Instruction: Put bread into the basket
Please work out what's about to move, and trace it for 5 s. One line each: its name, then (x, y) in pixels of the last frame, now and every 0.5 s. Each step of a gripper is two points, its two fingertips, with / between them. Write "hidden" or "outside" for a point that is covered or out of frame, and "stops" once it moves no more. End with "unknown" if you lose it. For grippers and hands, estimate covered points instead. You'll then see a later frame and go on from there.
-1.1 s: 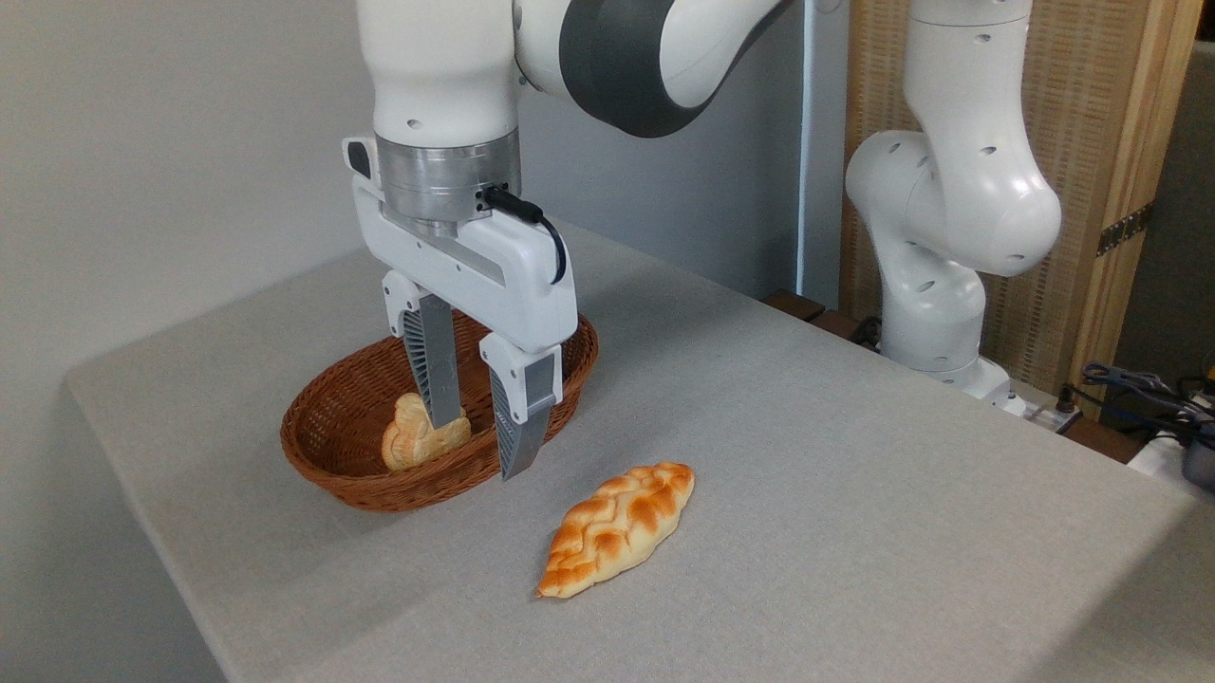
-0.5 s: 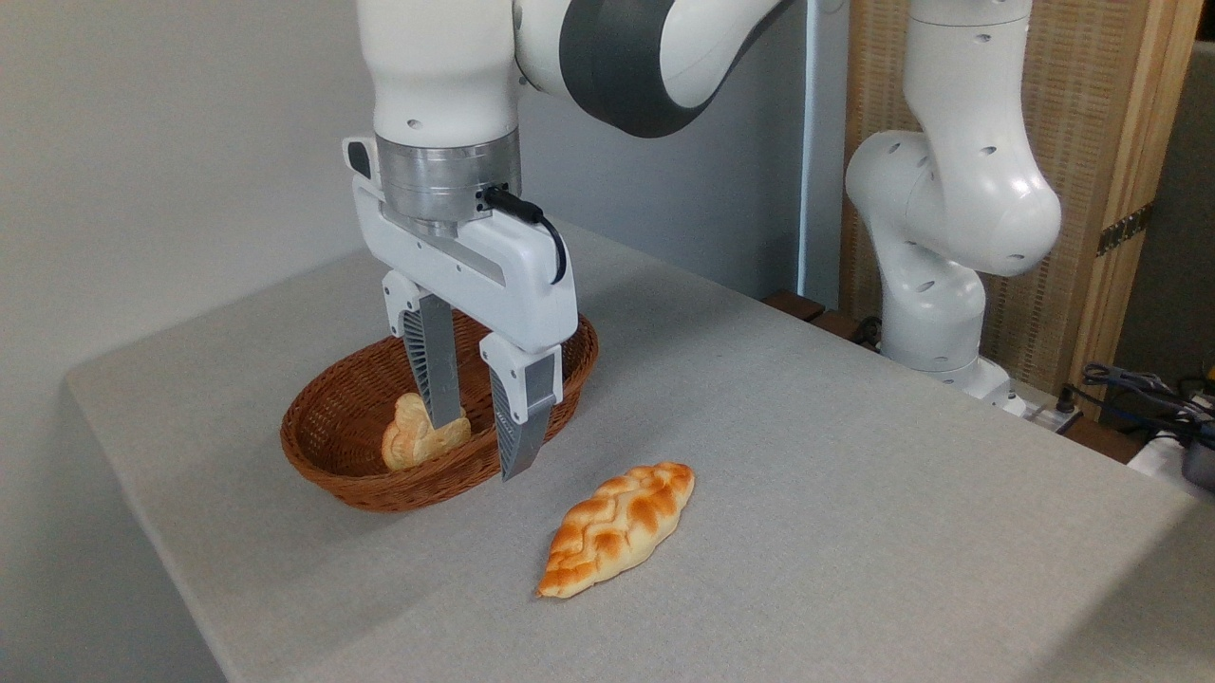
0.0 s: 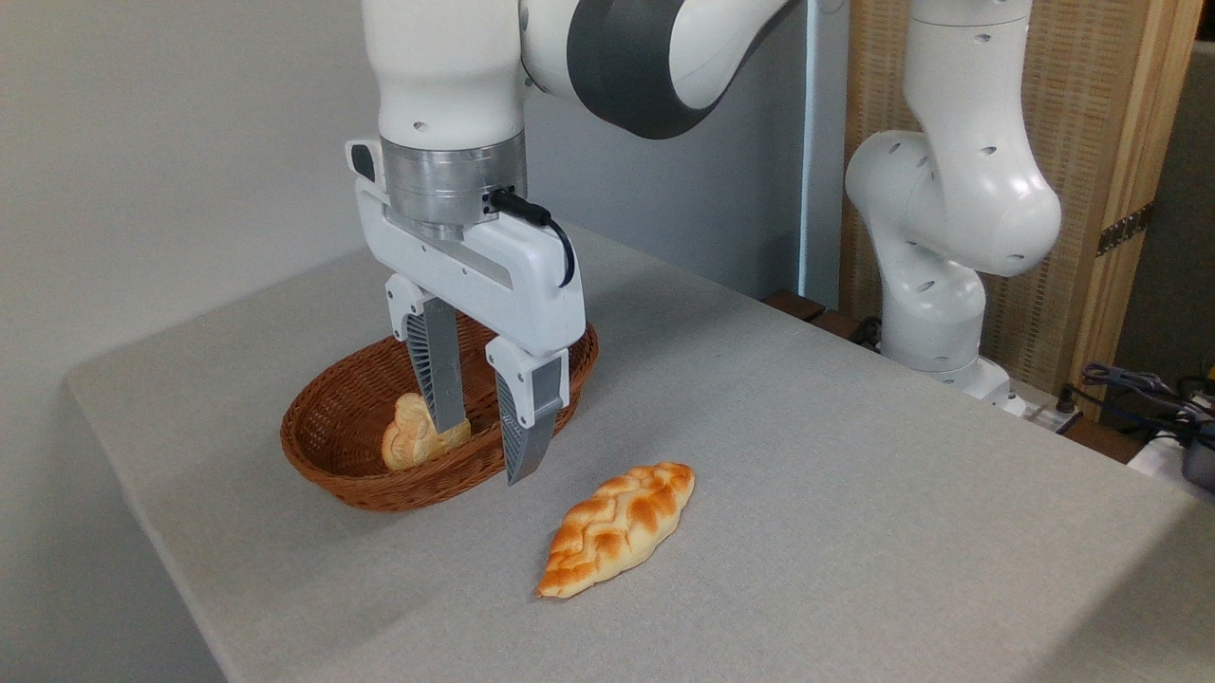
long braided bread loaf: (617, 527) (617, 527) (617, 527) (617, 527) (617, 527) (617, 527) (611, 522) (596, 508) (581, 494) (536, 443) (446, 336)
robot gripper: (446, 431)/(516, 482) (446, 431)/(516, 483) (446, 431)/(516, 483) (481, 451)/(548, 504) (540, 484)/(602, 539) (580, 510)/(639, 565) (583, 513)/(637, 563) (573, 499)/(615, 538) (564, 486)/(594, 512) (522, 434)/(545, 453) (431, 324)/(456, 343)

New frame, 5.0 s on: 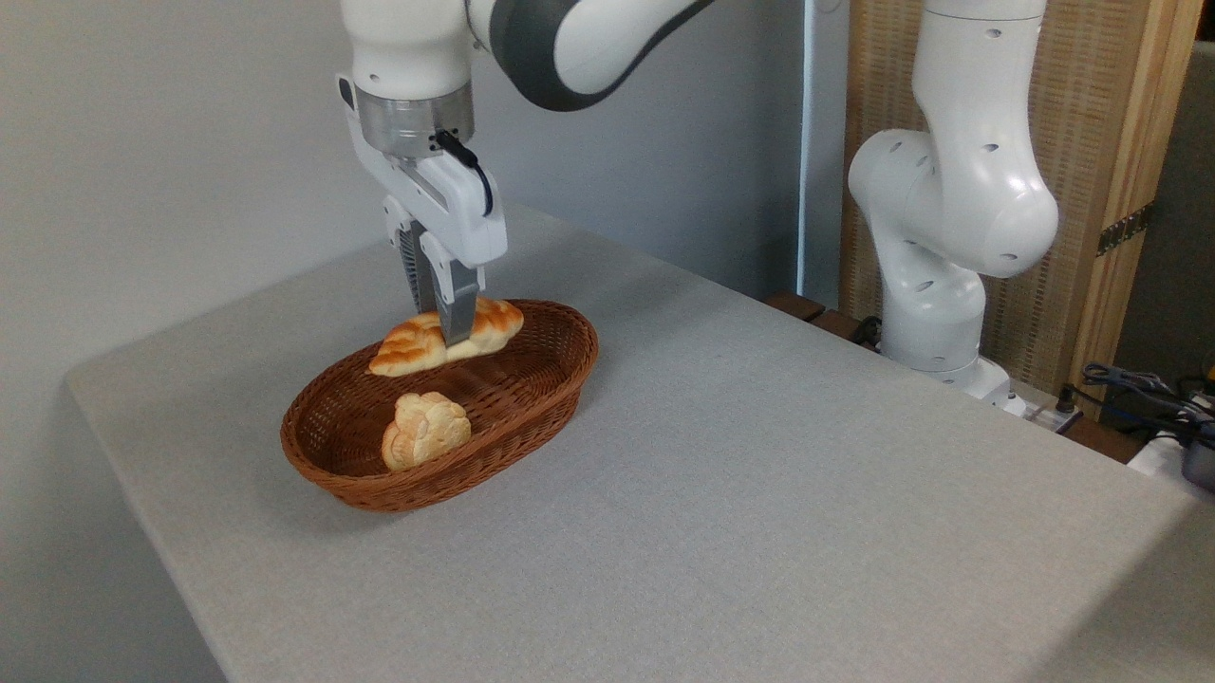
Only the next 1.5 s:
long braided bread loaf: (446, 336) (436, 338) (416, 387) (416, 387)
robot gripper: (431, 324)/(456, 343) (422, 313)/(453, 337) (415, 312)/(467, 357) (433, 366)/(497, 410)

